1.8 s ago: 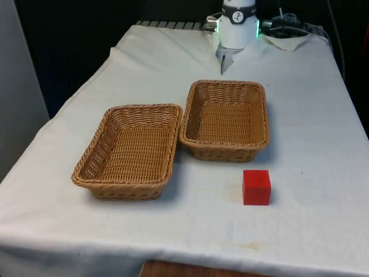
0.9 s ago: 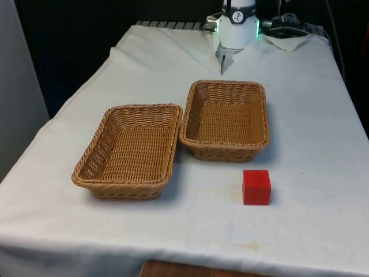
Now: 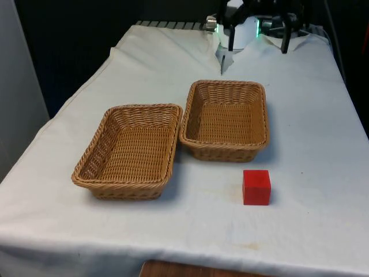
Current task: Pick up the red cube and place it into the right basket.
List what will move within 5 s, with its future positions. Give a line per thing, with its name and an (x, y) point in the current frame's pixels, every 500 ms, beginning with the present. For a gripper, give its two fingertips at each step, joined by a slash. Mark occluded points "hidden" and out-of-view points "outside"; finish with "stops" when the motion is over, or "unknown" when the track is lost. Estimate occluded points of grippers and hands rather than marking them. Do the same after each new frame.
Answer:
red cube: (257, 187) (257, 187) (257, 187) (257, 187) (257, 187) (257, 187) (257, 187) (257, 187) (257, 187) (250, 187) (248, 177)
black two-finger gripper: (231, 50)/(284, 53) (232, 71)/(286, 73) (234, 94)/(288, 95) (241, 121)/(294, 119) (247, 147)/(300, 143) (249, 165)/(298, 161) (237, 173)/(287, 170) (230, 181)/(278, 179) (227, 191)/(275, 189) (231, 194)/(266, 193) (232, 185)/(263, 184)

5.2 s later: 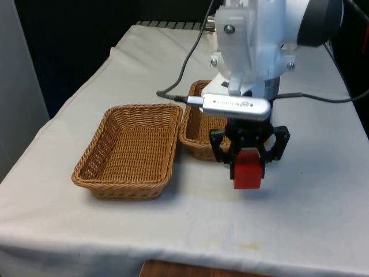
red cube: (247, 170) (243, 148) (232, 136) (213, 134) (194, 128) (173, 124) (151, 120) (137, 123) (133, 134) (133, 140) (133, 140)
black two-finger gripper: (232, 178)/(263, 178) (228, 156)/(259, 155) (216, 144)/(248, 143) (197, 141)/(228, 141) (180, 135)/(210, 134) (159, 130)/(188, 130) (139, 126)/(166, 126) (124, 128)/(151, 129) (120, 136)/(148, 137) (118, 134)/(153, 135) (113, 123)/(154, 124)

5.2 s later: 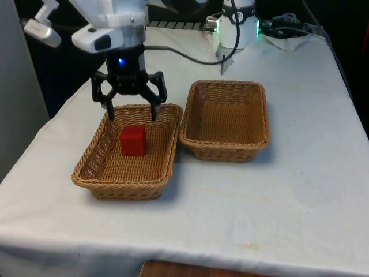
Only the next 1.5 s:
black two-finger gripper: (111, 119)/(154, 120) (118, 96)/(163, 97) (132, 82)/(178, 83) (148, 70)/(195, 72)

